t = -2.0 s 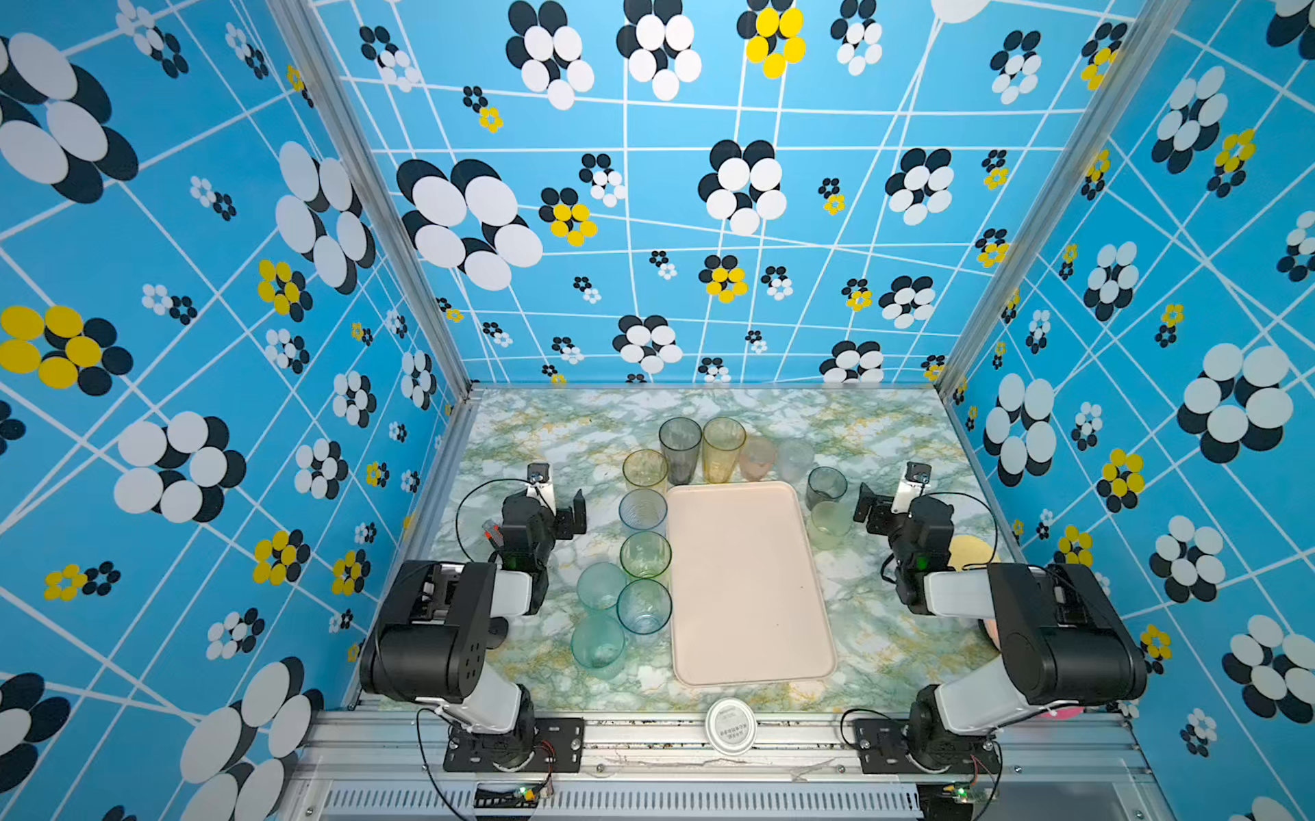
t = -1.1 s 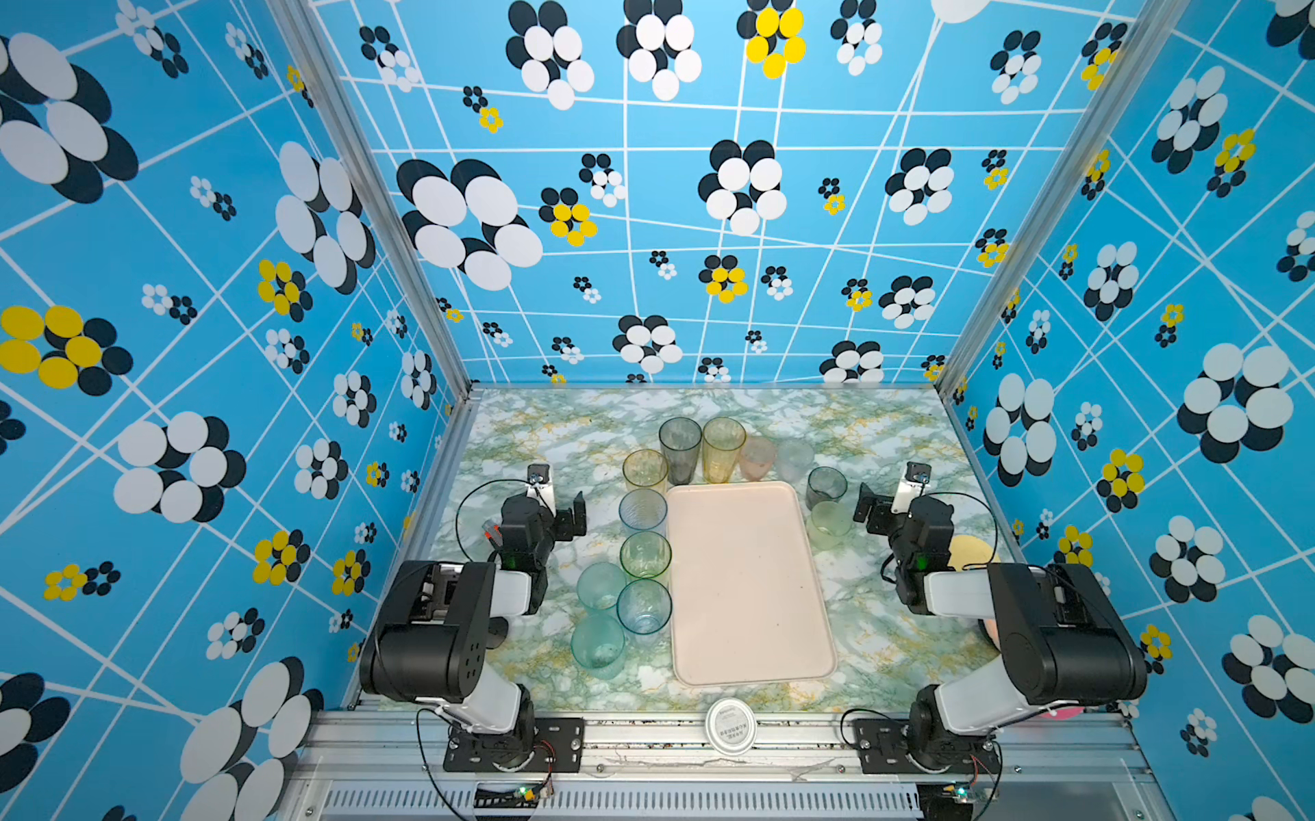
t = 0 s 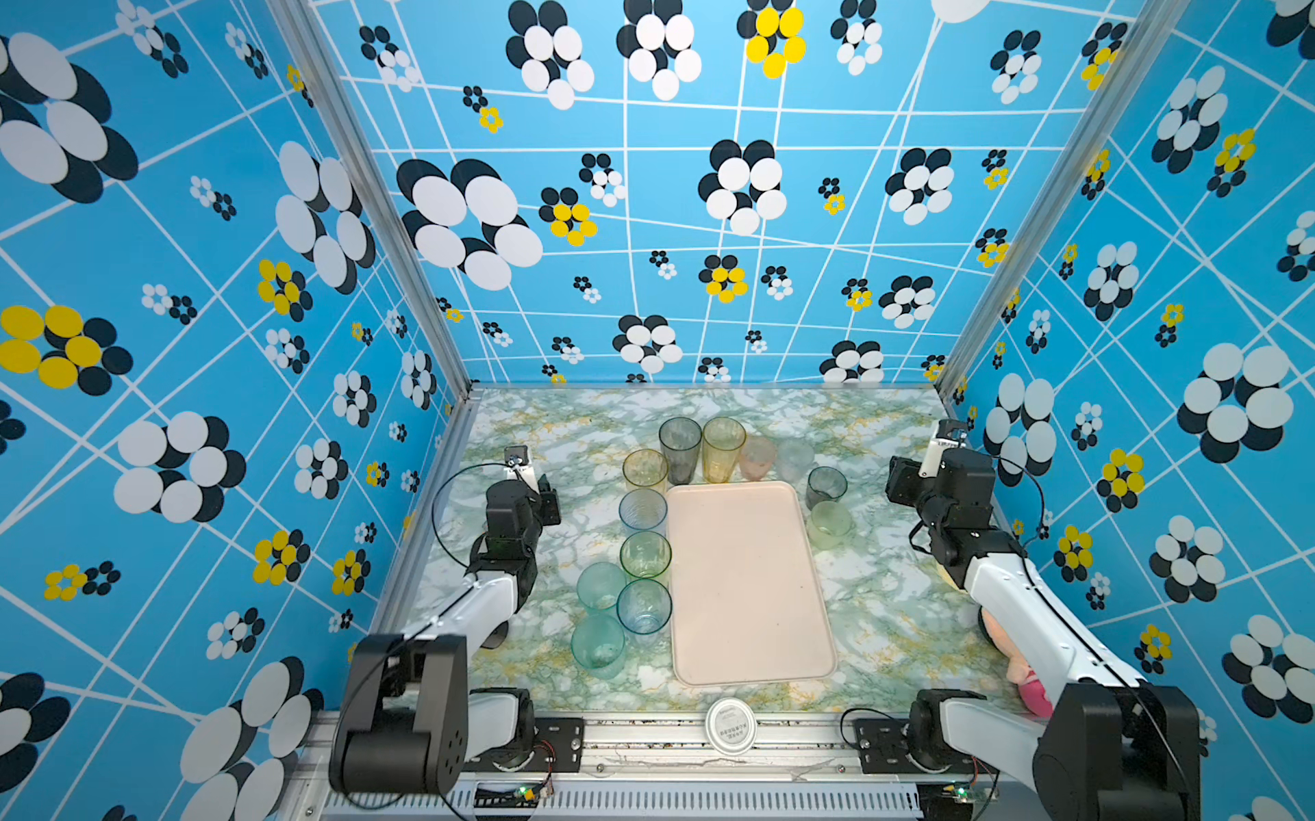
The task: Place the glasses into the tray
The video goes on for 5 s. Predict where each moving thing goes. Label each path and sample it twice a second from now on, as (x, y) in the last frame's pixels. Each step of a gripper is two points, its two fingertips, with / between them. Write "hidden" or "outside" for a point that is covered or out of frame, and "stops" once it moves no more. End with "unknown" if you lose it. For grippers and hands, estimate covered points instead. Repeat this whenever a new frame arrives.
small pale green glass: (830, 525) (830, 525) (829, 525) (827, 524) (826, 523) (822, 517) (817, 510) (801, 504) (736, 501) (693, 499) (686, 499)
robot's left gripper: (527, 476)/(543, 475) (526, 472)/(541, 470) (550, 485)/(564, 484) stops
robot's right gripper: (893, 460)/(920, 467) (871, 489)/(886, 494) (854, 513)/(864, 516) (848, 520)/(859, 522) (840, 522)/(849, 524) (843, 521)/(849, 523) (849, 522)/(852, 522) (818, 497)/(819, 497) (730, 502)/(731, 501) (709, 490)/(710, 490) (702, 488)/(703, 488)

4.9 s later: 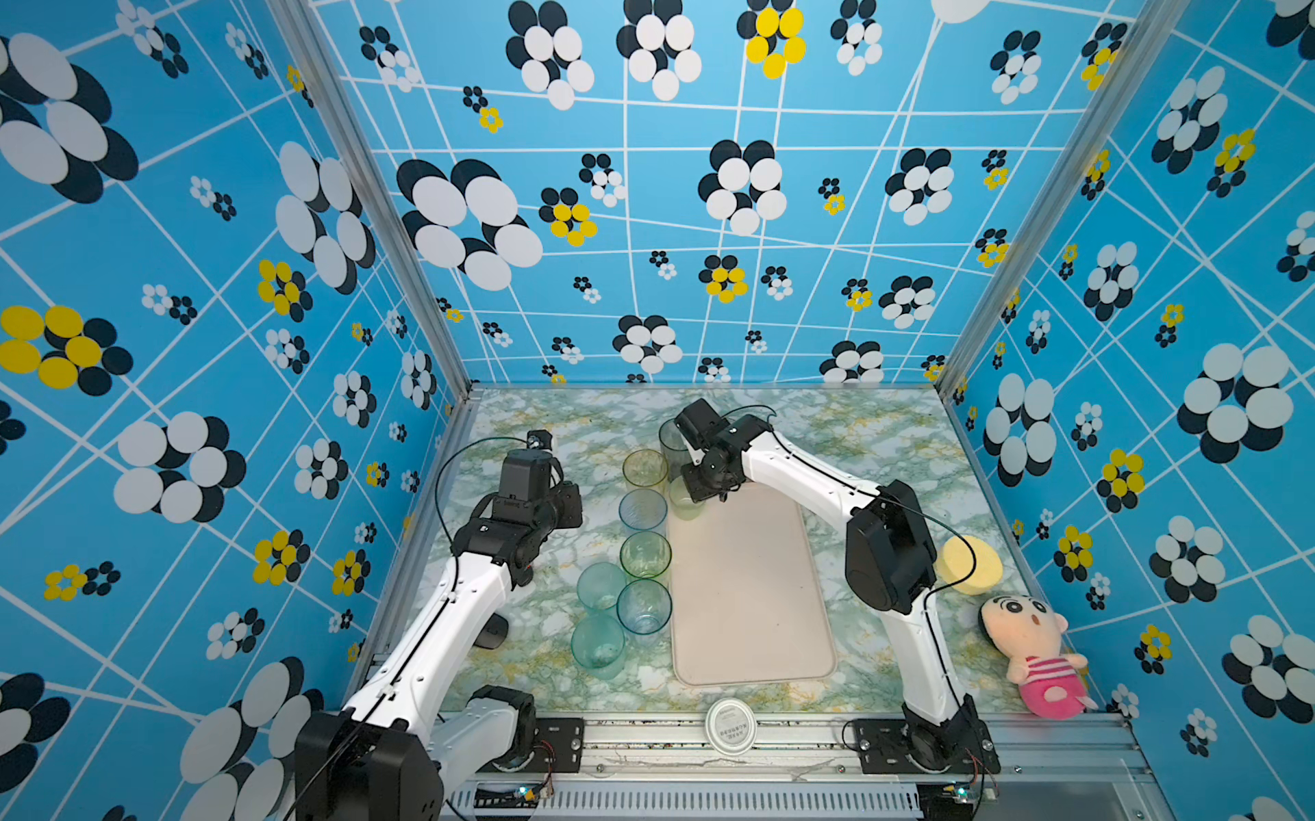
robot's right gripper: (702, 488)/(704, 487) (700, 490)/(707, 487) (700, 491)/(709, 488) (729, 478)/(740, 475) (830, 483)/(842, 483) (844, 489)/(854, 490) (842, 482)/(851, 483) (840, 481)/(847, 482) (842, 483)/(844, 484) (852, 488)/(854, 488) (839, 488)/(841, 488)

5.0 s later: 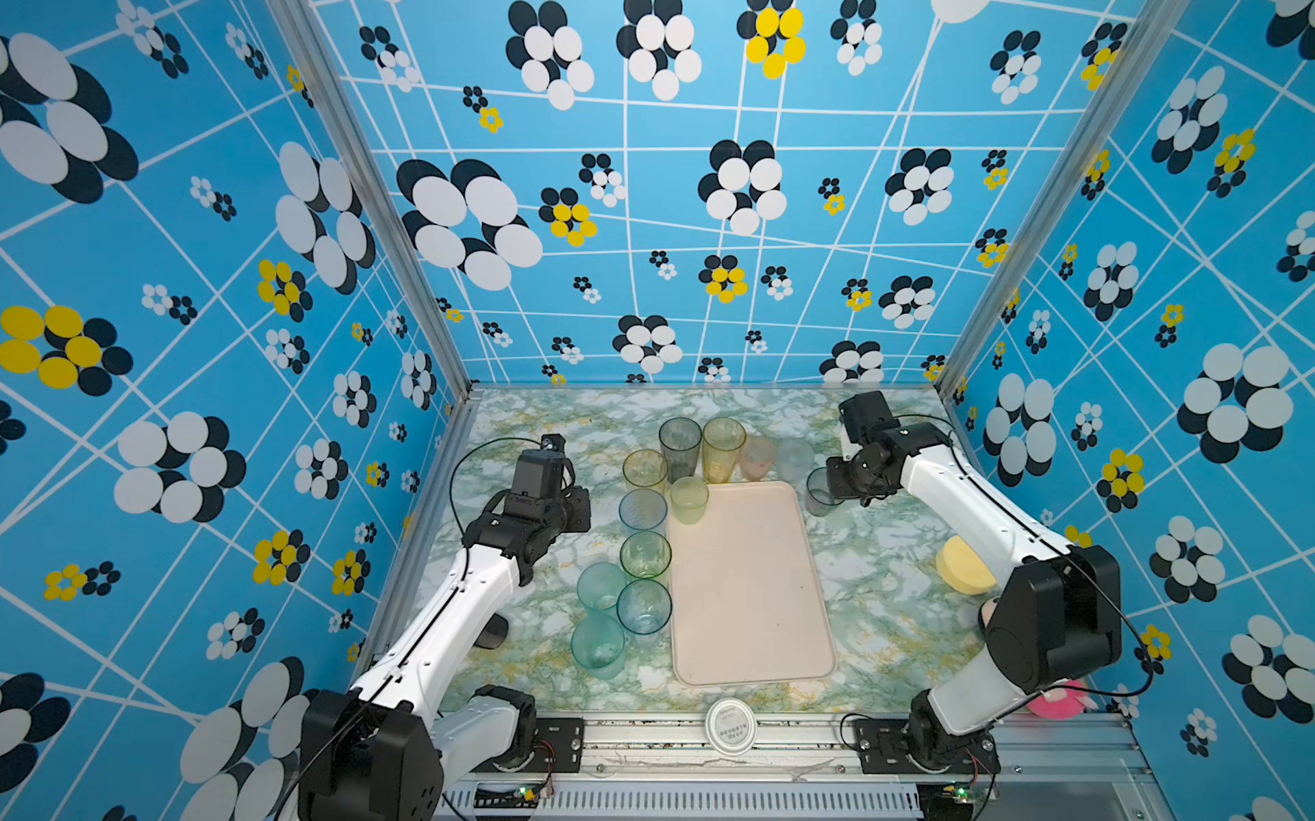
small dark gray glass: (824, 491) (776, 498) (748, 498) (738, 495) stops
robot's right gripper: (843, 487)/(845, 487) (783, 491)/(785, 491) (757, 485)/(758, 485) (753, 486)/(754, 485) (751, 487)/(752, 487) (750, 488)/(751, 487) (749, 489)/(750, 488) (747, 490)/(752, 488) (746, 491)/(754, 488) (766, 482)/(775, 480) (819, 469)/(831, 470)

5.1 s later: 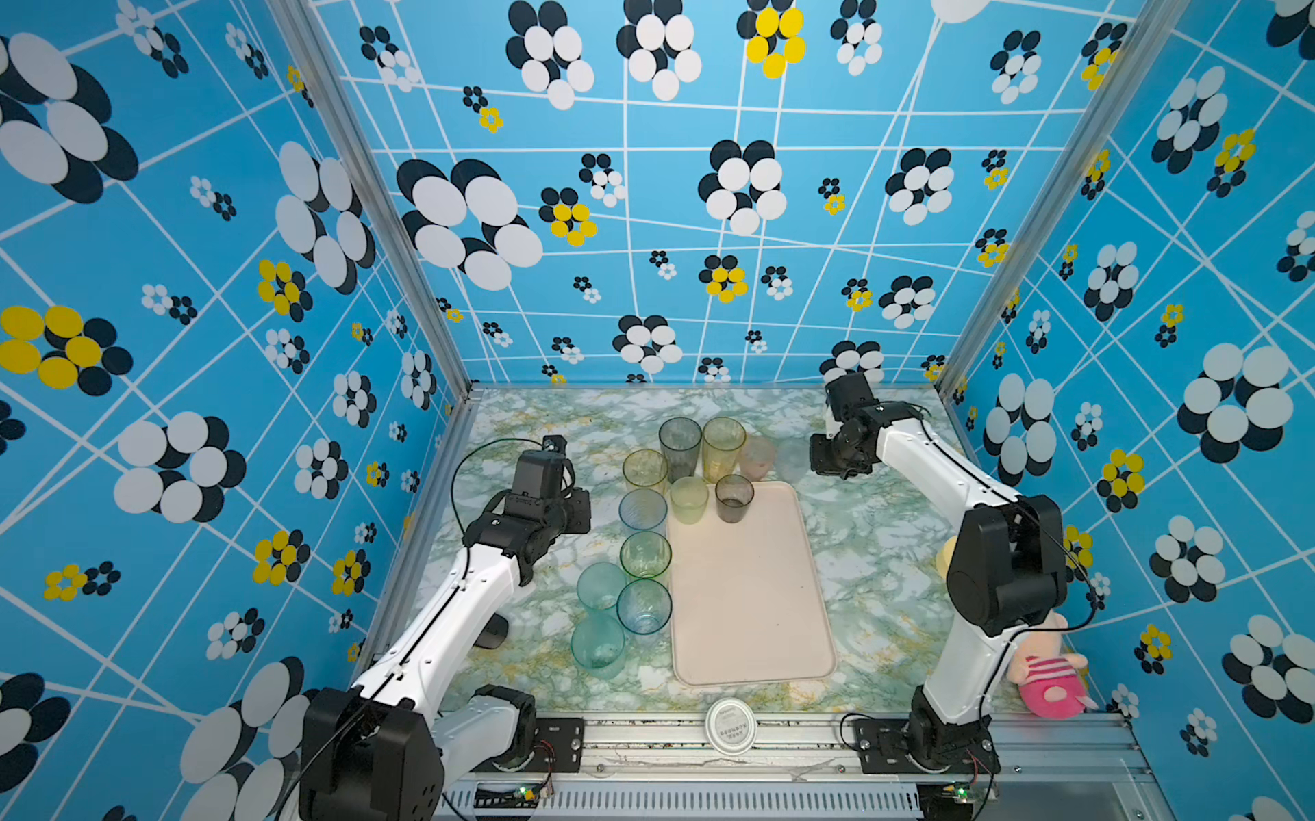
small clear glass: (793, 460) (793, 460) (793, 460) (793, 460) (793, 460) (794, 460) (795, 469) (794, 484) (793, 499) (785, 499) (781, 499)
robot's right gripper: (817, 466)/(828, 467) (809, 446)/(820, 447) (808, 450)/(818, 450) (809, 451)/(818, 452) (809, 459)/(812, 459) (811, 459)/(813, 459) (823, 460)/(825, 460) (828, 474)/(830, 473) (807, 495)/(810, 494) (799, 496)/(801, 496) (796, 495)/(798, 494)

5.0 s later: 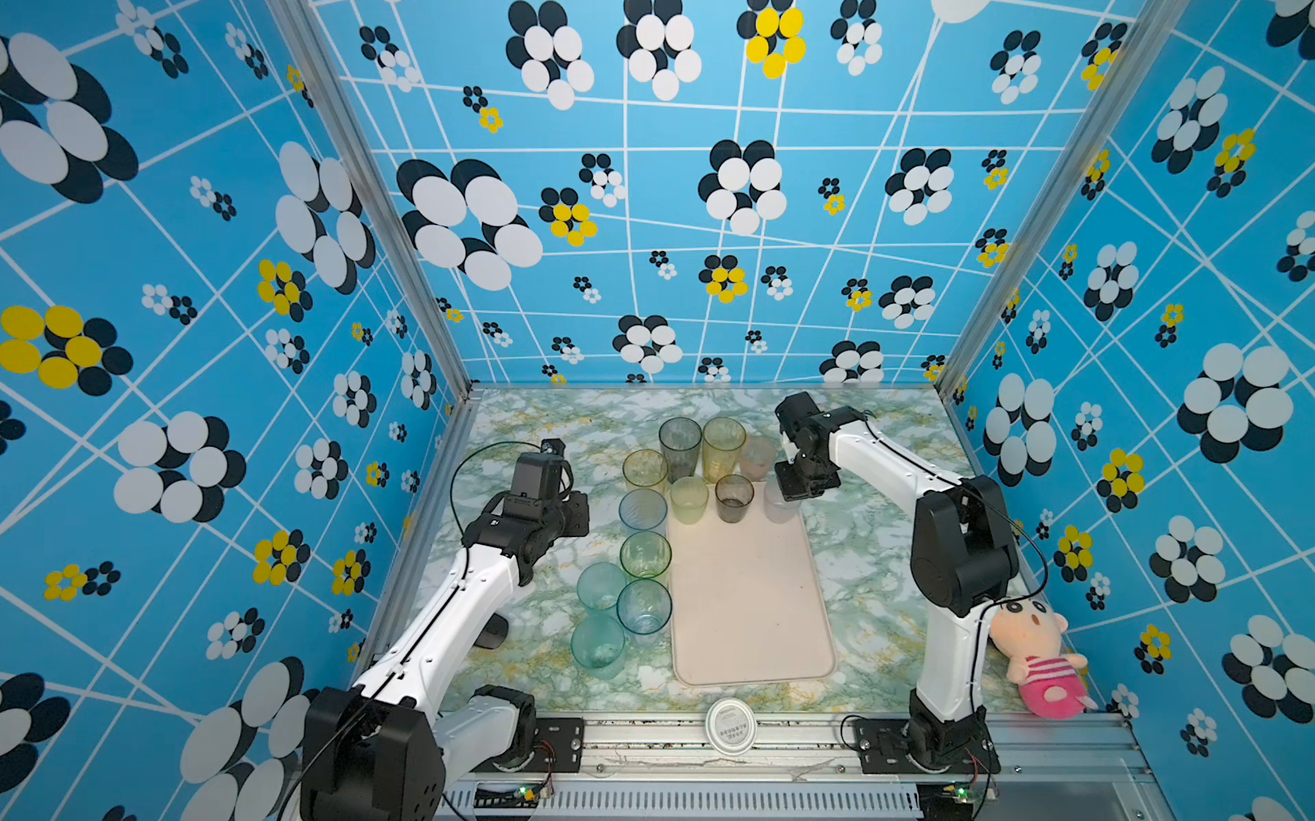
frosted teal glass: (602, 589) (602, 589) (602, 589) (602, 589) (602, 589) (602, 589) (602, 589) (602, 589) (602, 585) (596, 571) (574, 536)
robot's left gripper: (567, 502)/(581, 502) (567, 502)/(581, 502) (567, 503)/(580, 503) (565, 509)/(578, 509) (575, 551)/(588, 550) (573, 584)/(586, 582) (577, 586)/(588, 585) (578, 586)/(586, 585) (582, 585)/(583, 585) (577, 566)/(578, 566) (543, 533)/(544, 533)
robot's right gripper: (796, 495)/(798, 494) (795, 494)/(797, 494) (790, 495)/(802, 493) (805, 476)/(826, 474) (808, 509)/(829, 507) (800, 501)/(822, 500) stops

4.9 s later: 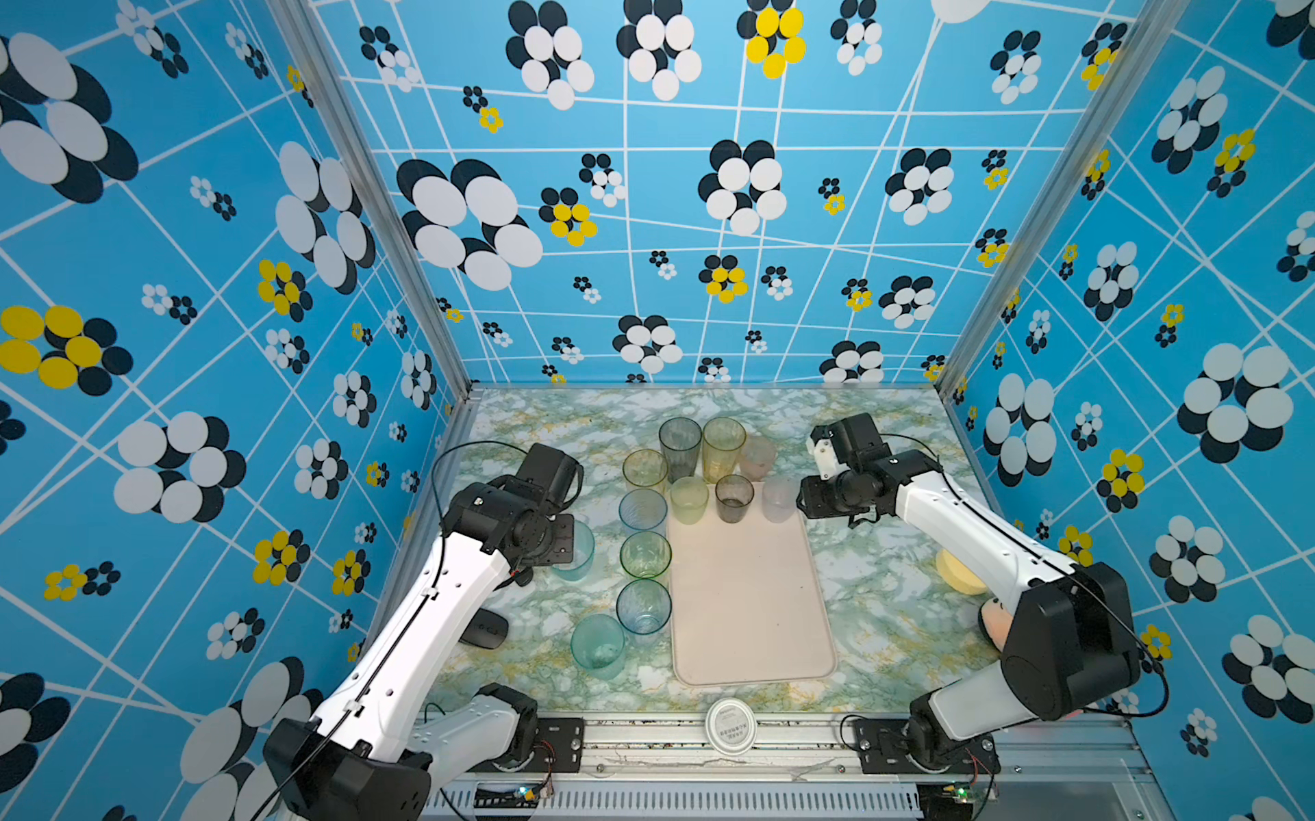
frosted teal glass: (569, 548) (606, 456) (695, 491) (718, 518) (710, 531) (703, 533) stops
robot's left gripper: (546, 544)/(547, 544) (586, 447)/(587, 447) (704, 471)/(705, 471) (701, 501)/(701, 501) (697, 510)/(698, 511) (690, 506)/(690, 507) stops
robot's right gripper: (798, 503)/(819, 502) (815, 502)/(837, 502) (823, 504)/(845, 504) stops

